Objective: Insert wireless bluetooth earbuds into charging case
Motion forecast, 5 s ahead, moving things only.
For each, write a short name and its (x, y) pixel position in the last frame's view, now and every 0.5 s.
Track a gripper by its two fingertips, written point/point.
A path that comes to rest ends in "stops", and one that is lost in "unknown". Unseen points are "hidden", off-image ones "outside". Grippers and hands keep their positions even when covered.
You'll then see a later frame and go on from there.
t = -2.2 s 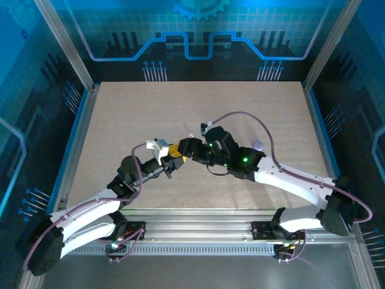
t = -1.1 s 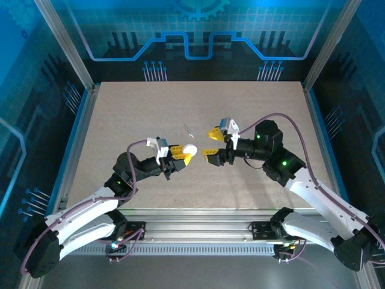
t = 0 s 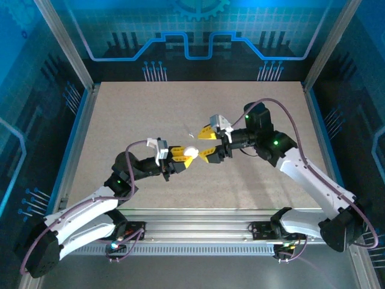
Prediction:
white earbud charging case: (191, 152) (190, 152) (190, 151) (193, 153) (200, 160) (196, 164) (192, 166) stops
robot's left gripper: (190, 151)/(191, 156) (190, 151)/(191, 156) (190, 150)/(191, 155) (187, 147)/(193, 162) (186, 151)/(191, 169) (189, 158)/(192, 172) (190, 160)/(192, 173) (191, 161)/(193, 171) stops
robot's right gripper: (199, 150)/(199, 135) (195, 150)/(193, 139) (192, 149)/(191, 145) (196, 148)/(196, 145) (202, 157)/(202, 154) (195, 161)/(195, 158) (194, 162)/(194, 160) (193, 164)/(193, 161) (193, 163)/(193, 161) (194, 164)/(194, 154) (193, 164)/(192, 153)

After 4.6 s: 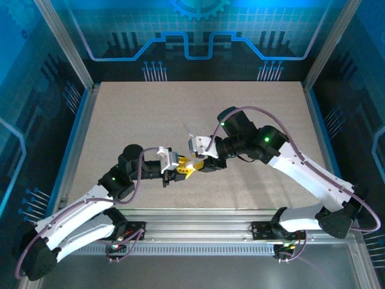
white earbud charging case: (191, 165) (191, 164) (191, 162) (191, 160) (190, 159) (190, 158) (190, 157) (183, 150) (157, 140) (145, 141) (139, 143)
robot's left gripper: (192, 164)/(193, 169) (192, 164)/(193, 169) (191, 161)/(192, 166) (191, 162)/(192, 167) (191, 159)/(192, 164) (191, 159)/(192, 164) (190, 159)/(192, 164) (186, 153)/(188, 158) (154, 140)/(158, 142) (143, 146)/(147, 147) (138, 147)/(142, 148)
robot's right gripper: (194, 163)/(194, 153) (193, 164)/(192, 153) (194, 157)/(194, 147) (197, 147)/(200, 137) (201, 150)/(204, 139) (197, 150)/(201, 138) (196, 149)/(199, 137) (196, 147)/(200, 135) (196, 142)/(206, 139) (176, 163)/(185, 165) (163, 165)/(169, 167)

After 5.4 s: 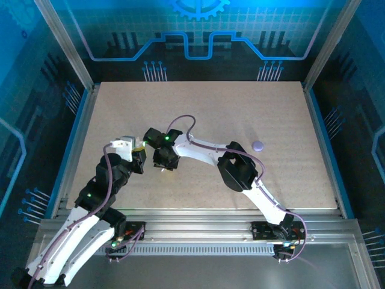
white earbud charging case: (138, 143) (138, 143) (138, 143) (138, 143) (138, 143) (138, 143) (143, 145) (151, 148) (160, 152) (170, 153) (178, 153)
robot's left gripper: (137, 147)/(141, 148) (137, 147)/(141, 148) (137, 147)/(141, 148) (137, 147)/(141, 148) (137, 147)/(141, 148) (137, 147)/(141, 148) (140, 147)/(144, 148) (148, 153)/(152, 154) (160, 156)/(163, 158) (171, 155)/(174, 157) (179, 154)/(182, 157)
robot's right gripper: (161, 164)/(167, 166) (161, 165)/(167, 167) (164, 166)/(168, 167) (168, 166)/(173, 167) (169, 162)/(174, 163) (170, 162)/(174, 163) (172, 158)/(175, 159) (178, 157)/(181, 158) (181, 149)/(184, 150) (184, 142)/(187, 142) (187, 138)/(190, 138)

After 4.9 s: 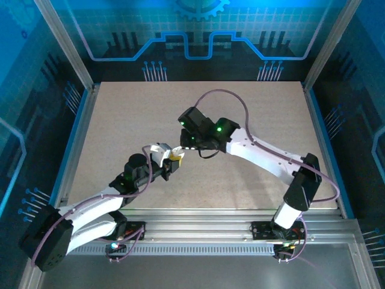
robot's right gripper: (186, 138)/(189, 138) (184, 141)/(188, 141) (183, 144)/(187, 144) (183, 145)/(187, 145) (182, 145)/(185, 145) (181, 147)/(184, 146) (179, 147)/(183, 146) (179, 148)/(183, 147) (182, 149)/(186, 147) (182, 150)/(186, 148) (181, 152)/(185, 150)

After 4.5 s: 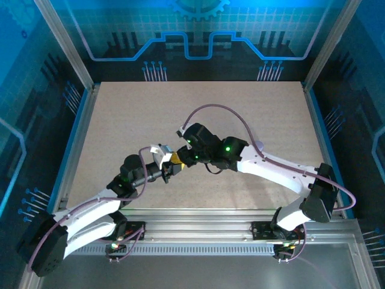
white earbud charging case: hidden hidden hidden hidden hidden (182, 152) (181, 151) (178, 149) (173, 150) (170, 149) (169, 149)
white wireless earbud: hidden hidden hidden hidden hidden hidden (180, 152) (177, 151) (172, 151) (168, 150) (168, 150)
robot's left gripper: (182, 155)/(185, 159) (183, 157)/(185, 160) (183, 157)/(185, 160) (183, 157)/(185, 160) (183, 155)/(186, 158) (184, 153)/(186, 157) (183, 152)/(186, 156) (177, 151)/(180, 154) (172, 152)/(175, 155) (168, 151)/(172, 154) (168, 151)/(171, 154)
robot's right gripper: (182, 150)/(186, 149) (181, 152)/(185, 150) (181, 152)/(184, 150) (180, 152)/(185, 150) (180, 151)/(186, 148) (182, 148)/(190, 146) (197, 145)/(204, 144) (212, 141)/(219, 141) (209, 138)/(216, 138) (192, 132)/(198, 131) (186, 134)/(192, 132)

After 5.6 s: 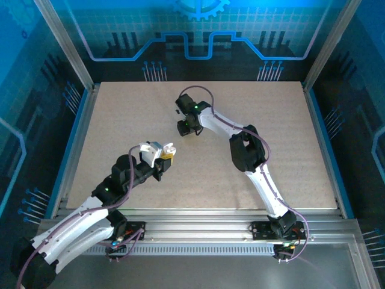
white wireless earbud: hidden hidden hidden (208, 116) (208, 116) (209, 117) hidden hidden hidden hidden (228, 166)
robot's right gripper: (185, 130)/(192, 127) (193, 108)/(201, 106) (197, 110)/(205, 109) (200, 110)/(207, 109) (203, 111)/(210, 110) (205, 112)/(211, 112) (206, 115)/(211, 114) (208, 115)/(211, 115) (216, 128)/(218, 127) (226, 155)/(229, 154) (225, 161)/(231, 162)

